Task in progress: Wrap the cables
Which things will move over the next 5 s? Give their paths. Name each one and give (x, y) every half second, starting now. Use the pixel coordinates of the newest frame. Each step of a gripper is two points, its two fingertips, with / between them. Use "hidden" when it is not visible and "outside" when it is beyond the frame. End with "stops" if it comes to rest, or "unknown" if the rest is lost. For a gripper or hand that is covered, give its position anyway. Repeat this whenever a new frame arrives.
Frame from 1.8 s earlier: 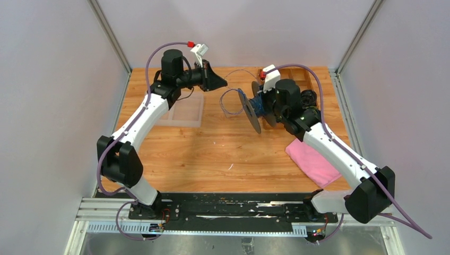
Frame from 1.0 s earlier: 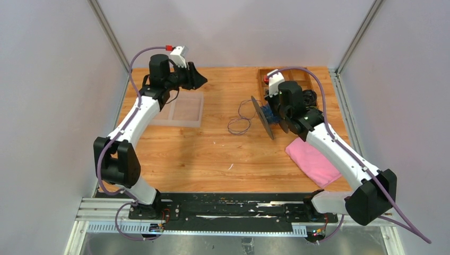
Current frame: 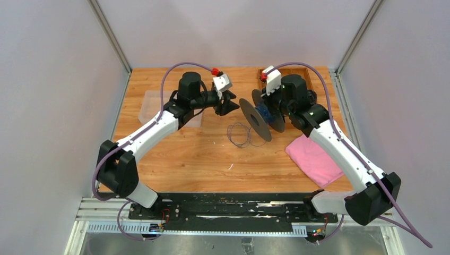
black spool with blue winding: (262, 116) (262, 102) (259, 103) (258, 101) (259, 99) (266, 93) (274, 87) (281, 80) (287, 73) (288, 73) (281, 81)
thin blue cable: (241, 135) (245, 123) (246, 126) (245, 128) (257, 131) (252, 132) (246, 133) (240, 132) (234, 128) (232, 127) (240, 130)
robot's left gripper: (236, 98)/(240, 106) (227, 105)/(234, 114) (235, 106)/(242, 115) (243, 111)/(248, 118) (248, 115)/(253, 121) (250, 120)/(254, 127) (243, 135)/(243, 135) (227, 157)/(227, 157) (198, 158)/(197, 160) (183, 160)/(181, 165) (196, 156)/(191, 168)
robot's right gripper: (265, 101)/(265, 101) (267, 87)/(267, 87) (263, 88)/(263, 88) (263, 86)/(263, 86) (263, 84)/(264, 84) (263, 82)/(264, 82) (274, 78)/(274, 78) (293, 59)/(293, 59) (301, 53)/(302, 53) (299, 55)/(300, 55) (289, 66)/(289, 65)

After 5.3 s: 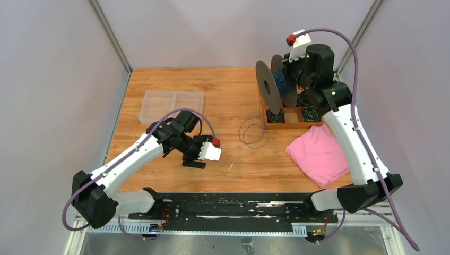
black spool with blue winding: (276, 84) (274, 86) (273, 87) (272, 88) (273, 89) (274, 91) (276, 93) (275, 104) (271, 113) (268, 113) (267, 116)
thin blue cable: (253, 131) (253, 130) (252, 134) (251, 142) (251, 149) (253, 157) (255, 164) (257, 159) (252, 147) (250, 147) (244, 142)
robot's left gripper: (206, 150)/(201, 166) (226, 124)/(232, 139) (236, 103)/(246, 113) (253, 99)/(256, 101) (256, 129)/(256, 129) (266, 142)/(266, 142) (274, 138)/(274, 139) (269, 129)/(269, 129) (263, 116)/(263, 116) (257, 111)/(257, 112) (244, 108)/(245, 109)
robot's right gripper: (284, 69)/(284, 69) (280, 75)/(280, 74) (278, 76)/(278, 76) (277, 79)/(277, 79) (282, 69)/(282, 69) (286, 70)/(286, 69) (283, 81)/(284, 81) (280, 91)/(280, 91) (274, 99)/(275, 98) (270, 100)/(270, 100) (267, 106)/(268, 106)

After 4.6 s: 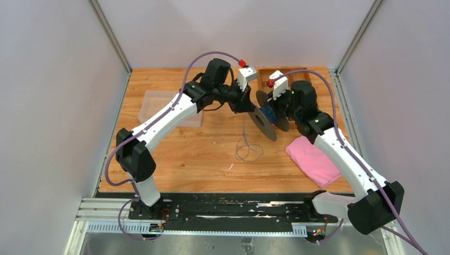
black spool with blue winding: (269, 115) (266, 117) (264, 115) (264, 110) (266, 107) (268, 100) (270, 93) (274, 89) (281, 88) (286, 89) (284, 92)
thin blue cable: (248, 147) (243, 140) (238, 135) (233, 132) (231, 132) (234, 127) (236, 121) (237, 125) (236, 127) (224, 123) (239, 123)
robot's left gripper: (254, 109)/(254, 109) (243, 107)/(244, 108) (239, 107)/(239, 108) (242, 106)/(242, 106) (237, 111)/(238, 112) (237, 111)/(238, 112) (231, 117)/(234, 119) (225, 122)/(226, 123) (216, 125)/(216, 125) (189, 125)/(189, 125) (161, 130)/(168, 142)
robot's right gripper: (269, 102)/(270, 102) (268, 105)/(268, 105) (266, 99)/(266, 99) (268, 97)/(268, 96) (271, 90)/(271, 90) (272, 84)/(273, 84) (276, 80)/(276, 80) (278, 73)/(278, 73) (292, 72)/(292, 72) (295, 73)/(295, 73) (292, 77)/(292, 77)

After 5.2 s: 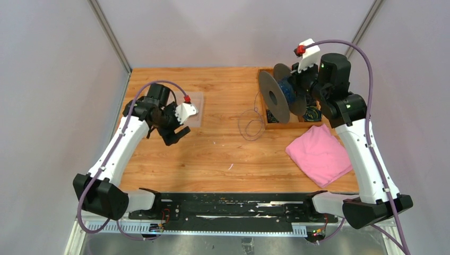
black spool with blue winding: (283, 93) (272, 96) (268, 96) (269, 94) (272, 89) (272, 90) (269, 95) (270, 101) (272, 107) (271, 110) (269, 112)
thin blue cable: (252, 123) (246, 128) (241, 133) (239, 134) (240, 134) (244, 139) (245, 142) (246, 146) (248, 149) (245, 144) (240, 138)
robot's left gripper: (169, 125)/(177, 141) (207, 102)/(217, 111) (240, 109)/(247, 116) (244, 120)/(245, 120) (254, 130)/(254, 130) (263, 137)/(263, 137) (267, 133)/(267, 134) (270, 128)/(270, 129) (269, 125)/(269, 125) (265, 114)/(265, 114) (258, 103)/(258, 104)
robot's right gripper: (288, 78)/(289, 78) (277, 80)/(277, 80) (273, 81)/(273, 81) (278, 75)/(278, 75) (282, 71)/(283, 71) (282, 75)/(282, 75) (277, 81)/(277, 81) (278, 84)/(279, 84) (279, 90)/(279, 90) (274, 94)/(274, 93) (272, 97)/(272, 97)

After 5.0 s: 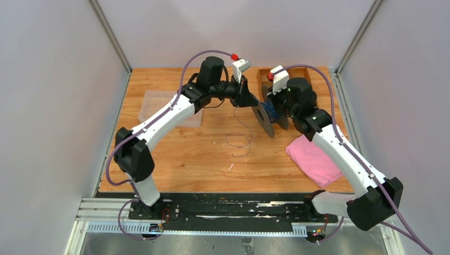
black spool with blue winding: (269, 112) (267, 115) (262, 114) (262, 104) (262, 94) (263, 89) (263, 89) (263, 91) (264, 90) (265, 88) (267, 93)
thin blue cable: (240, 137) (234, 139) (230, 136) (232, 132) (235, 128) (247, 125) (246, 126) (243, 130) (245, 136) (250, 145) (254, 148)
robot's left gripper: (257, 103)/(257, 103) (246, 100)/(247, 101) (236, 102)/(237, 102) (232, 105)/(233, 105) (234, 115)/(234, 115) (241, 124)/(242, 124) (233, 119)/(240, 129) (238, 114)/(240, 132) (242, 124)/(242, 133) (245, 142)/(245, 142) (257, 156)/(257, 156)
robot's right gripper: (272, 97)/(272, 97) (268, 101)/(268, 101) (265, 99)/(266, 99) (266, 90)/(266, 90) (269, 79)/(269, 79) (271, 73)/(271, 73) (272, 72)/(272, 72) (271, 75)/(272, 75) stops

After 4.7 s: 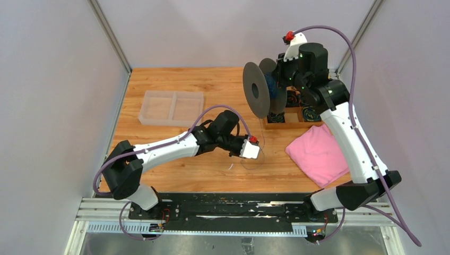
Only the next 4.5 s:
black spool with blue winding: (265, 87) (268, 99) (270, 109) (265, 114) (262, 112) (260, 109) (258, 101) (259, 96) (260, 93) (260, 91)
thin blue cable: (253, 150) (256, 146) (257, 142) (246, 125) (237, 117) (228, 110) (233, 112) (236, 114) (238, 115) (239, 116)
robot's left gripper: (254, 153)/(254, 153) (265, 147)/(265, 147) (260, 120)/(260, 120) (247, 100)/(247, 100) (232, 97)/(232, 97) (226, 99)/(227, 100) (231, 102)/(232, 103) (234, 107)/(239, 110) (223, 113)/(233, 121) (240, 115)/(246, 127)
robot's right gripper: (273, 73)/(273, 73) (275, 83)/(276, 82) (273, 94)/(273, 94) (268, 100)/(268, 100) (264, 100)/(264, 100) (265, 94)/(265, 94) (265, 85)/(265, 84) (266, 82)/(266, 82) (268, 76)/(268, 76) (268, 75)/(268, 75)

